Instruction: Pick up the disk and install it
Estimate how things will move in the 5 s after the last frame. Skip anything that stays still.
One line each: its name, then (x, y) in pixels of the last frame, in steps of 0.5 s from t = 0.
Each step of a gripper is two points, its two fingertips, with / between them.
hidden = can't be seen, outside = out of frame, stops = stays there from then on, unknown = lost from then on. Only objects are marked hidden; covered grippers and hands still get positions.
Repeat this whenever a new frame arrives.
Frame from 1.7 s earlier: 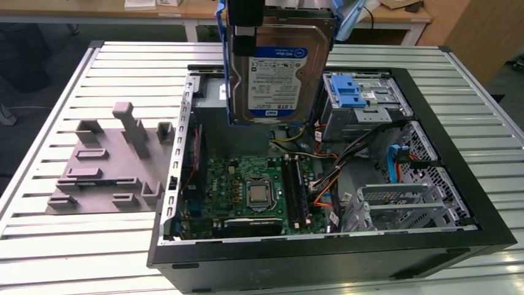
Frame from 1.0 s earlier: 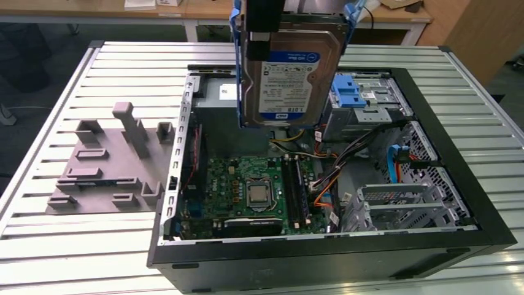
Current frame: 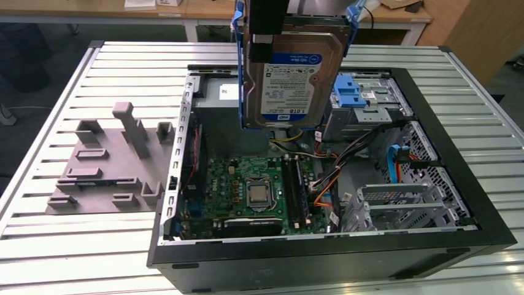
hard disk in blue caddy: (293, 72) (293, 72) (293, 72) (293, 73) (295, 79) (297, 85) (298, 88) stops
gripper: (260, 46)/(261, 61) (260, 46)/(261, 61) (260, 46)/(261, 61) (260, 46)/(261, 61) (261, 52)/(262, 68) (261, 59)/(263, 75) (263, 60)/(265, 77) stops

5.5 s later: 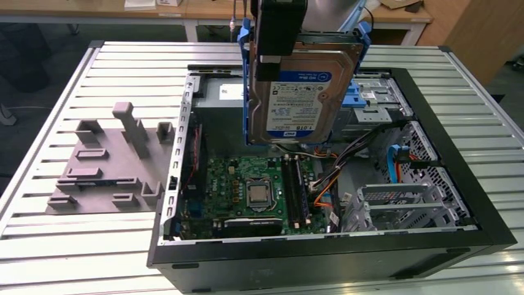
hard disk in blue caddy: (301, 88) (306, 88) (309, 89) (311, 89) (313, 90) (315, 91) (316, 92) (317, 93) (321, 93) (326, 93) (329, 93)
gripper: (266, 62)/(268, 78) (268, 61)/(270, 78) (277, 62)/(279, 78) (280, 62)/(282, 78) (280, 62)/(282, 78) (280, 63)/(282, 79) (280, 65)/(283, 82) (282, 65)/(284, 83) (286, 65)/(289, 83) (292, 66)/(295, 83) (294, 66)/(297, 83)

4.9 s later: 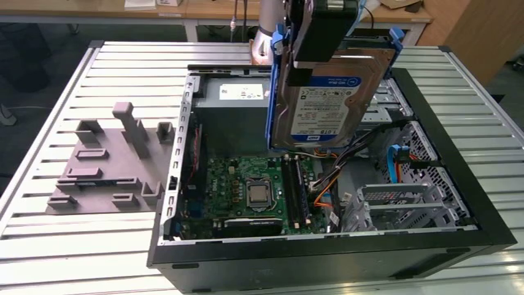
hard disk in blue caddy: (329, 93) (329, 94) (330, 94) (332, 99) (336, 105) (343, 109) (350, 111) (350, 111) (352, 111) (355, 112) (360, 112)
gripper: (294, 66)/(297, 83) (294, 66)/(297, 83) (294, 66)/(297, 83) (295, 71)/(299, 88) (299, 78)/(302, 96) (309, 82)/(314, 101) (313, 83)/(318, 102) (314, 83)/(318, 102) (314, 84)/(319, 102) (319, 84)/(324, 103) (323, 85)/(329, 104)

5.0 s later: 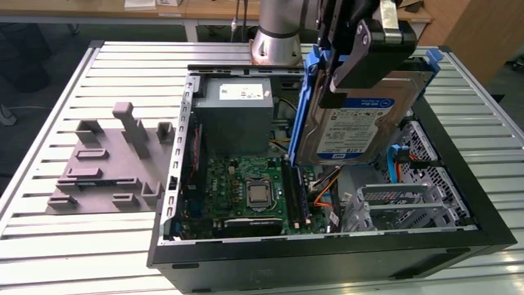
hard disk in blue caddy: (360, 112) (362, 116) (366, 121) (374, 125) (381, 129) (389, 133) (395, 137) (399, 139) (406, 145) (417, 147) (427, 149)
gripper: (323, 85)/(329, 104) (325, 89)/(330, 108) (328, 92)/(334, 112) (337, 95)/(344, 115) (348, 101)/(355, 121) (358, 107)/(366, 127) (364, 112)/(372, 132) (367, 115)/(375, 135) (376, 120)/(384, 140) (388, 122)/(398, 142) (400, 124)/(409, 144)

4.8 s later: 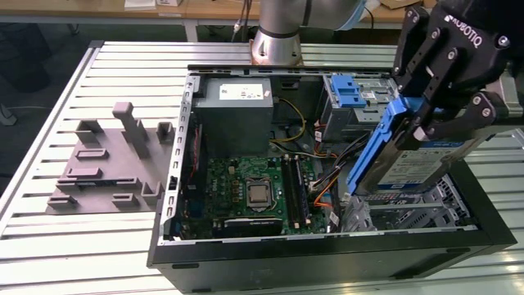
hard disk in blue caddy: (423, 148) (431, 151) (437, 153) (440, 155) (440, 158) (438, 160) (436, 163) (434, 165) (432, 166) (432, 167) (413, 189)
gripper: (396, 123)/(405, 143) (405, 126)/(415, 146) (412, 128)/(422, 148) (415, 130)/(426, 150) (416, 132)/(427, 152) (414, 135)/(424, 155) (413, 137)/(423, 157) (411, 140)/(421, 160) (409, 143)/(419, 162) stops

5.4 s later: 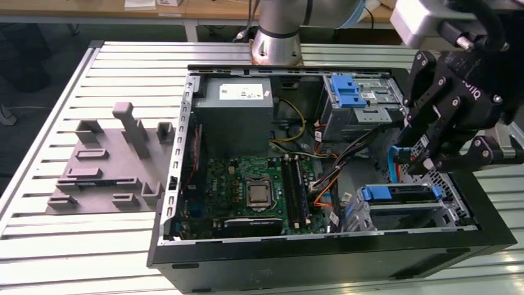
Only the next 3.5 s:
gripper: (404, 145)/(416, 170) (402, 153)/(410, 172) (402, 166)/(403, 168) (400, 171)/(400, 171) (397, 175)/(397, 175) (394, 179)/(394, 180) stops

